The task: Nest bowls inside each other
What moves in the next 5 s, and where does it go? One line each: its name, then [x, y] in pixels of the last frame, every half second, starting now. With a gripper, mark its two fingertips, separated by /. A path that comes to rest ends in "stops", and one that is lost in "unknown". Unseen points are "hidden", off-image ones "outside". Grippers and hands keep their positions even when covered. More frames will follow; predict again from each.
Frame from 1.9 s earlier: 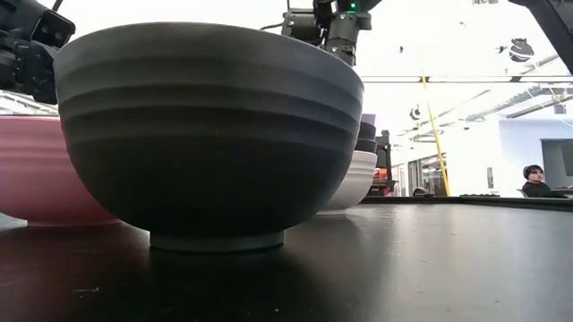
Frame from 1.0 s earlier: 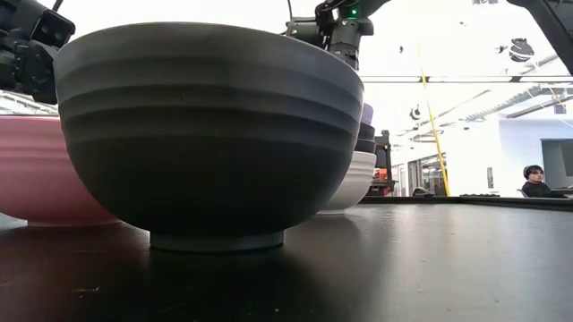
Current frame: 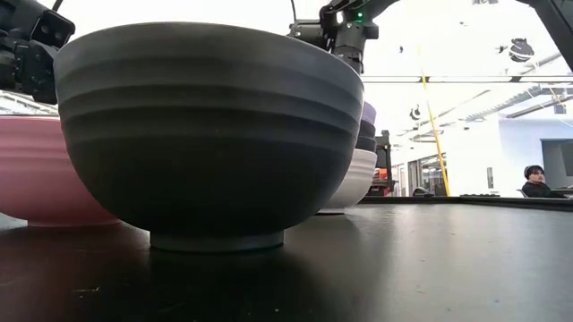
purple bowl: [320, 131] [316, 135] [314, 140] [314, 142] stops
right gripper: [338, 131]/[343, 131] [330, 129]/[338, 129] [319, 122]/[337, 124] [314, 113]/[343, 117] [315, 104]/[351, 110] [333, 116]/[361, 123] [329, 117]/[357, 123] [329, 118]/[357, 124] [338, 125]/[359, 130] [317, 97]/[345, 107] [333, 91]/[359, 97]

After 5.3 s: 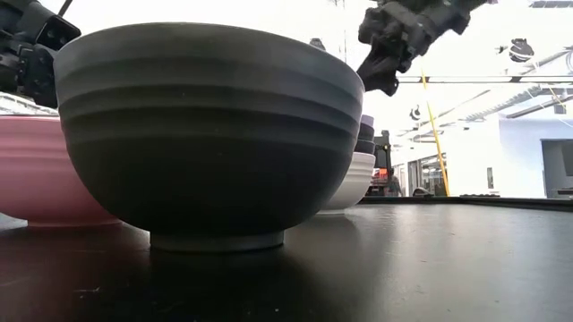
left gripper: [102, 109]/[80, 113] [102, 109]/[80, 113] [102, 109]/[80, 113] [102, 109]/[80, 113] [102, 109]/[80, 113] [103, 111]/[80, 114] [108, 105]/[83, 110] [104, 89]/[90, 100] [94, 85]/[95, 100] [77, 101]/[94, 115] [68, 122]/[86, 130]
right gripper: [343, 88]/[367, 91] [388, 86]/[413, 107] [422, 94]/[442, 118] [445, 97]/[459, 122] [461, 97]/[468, 121] [470, 90]/[463, 106] [490, 85]/[464, 103] [498, 91]/[464, 108] [500, 97]/[463, 113] stops

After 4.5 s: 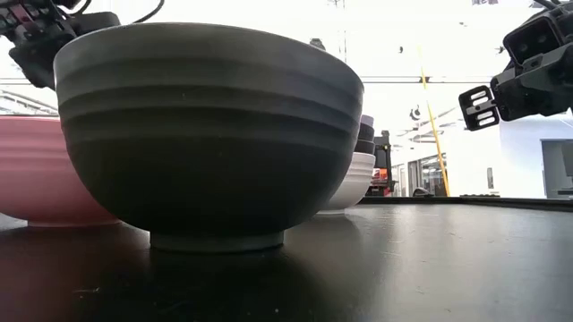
pink bowl: [68, 168] [68, 168] [68, 168] [62, 161] [56, 153] [108, 91] [164, 42] [218, 5] [264, 8] [281, 13] [284, 19]
left gripper: [77, 101]/[94, 115] [68, 122]/[86, 130] [58, 143]/[79, 146] [64, 139]/[75, 139] [68, 132]/[74, 131] [97, 87]/[102, 84] [143, 53]/[148, 48] [194, 26]/[198, 19] [243, 21]/[246, 15] [261, 25]/[264, 19] [263, 33]/[266, 27]

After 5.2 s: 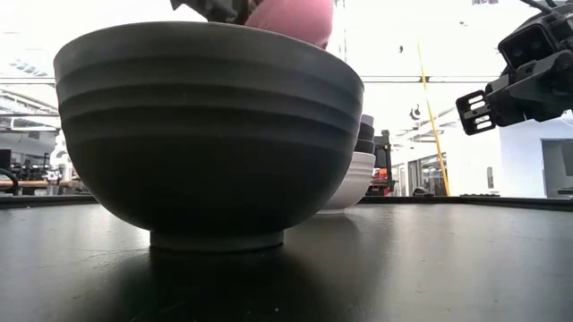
pink bowl: [289, 25] [313, 38] [305, 66] [311, 62] [314, 59] [320, 86] [321, 104] [323, 111] [328, 108] [321, 113] [320, 115]
purple bowl: [318, 144] [318, 144] [318, 144] [318, 144] [318, 144] [318, 144] [318, 144] [321, 138] [326, 135] [321, 138] [319, 139]
left gripper: [265, 41]/[269, 36] [283, 55]/[287, 50] [281, 74]/[286, 72] [287, 71]/[293, 68] [290, 68]/[295, 65] [295, 92]/[300, 90] [294, 108]/[299, 106] [295, 117]/[300, 115] [299, 114]/[304, 112] [295, 112]/[300, 110] [293, 111]/[300, 110]

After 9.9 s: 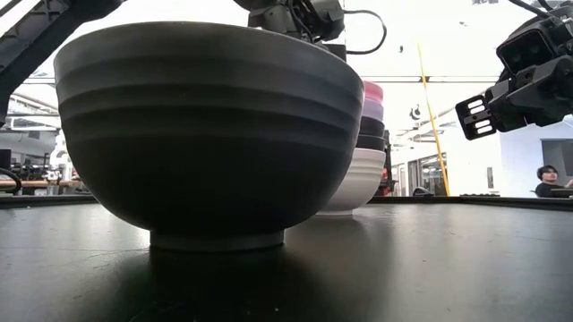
left gripper: [296, 115]/[306, 114] [296, 114]/[306, 112] [297, 109]/[309, 107] [299, 108]/[312, 106] [300, 106]/[316, 105] [300, 105]/[318, 103] [301, 103]/[321, 101] [301, 101]/[327, 99] [296, 95]/[333, 91] [290, 100]/[328, 97] [288, 80]/[328, 76]
right gripper: [492, 110]/[460, 123] [492, 110]/[460, 123] [479, 89]/[455, 107] [450, 87]/[444, 112] [420, 89]/[432, 120] [397, 85]/[414, 117] [380, 78]/[399, 112] [381, 82]/[400, 116] [375, 81]/[397, 114] [373, 80]/[397, 114] [368, 78]/[393, 111]

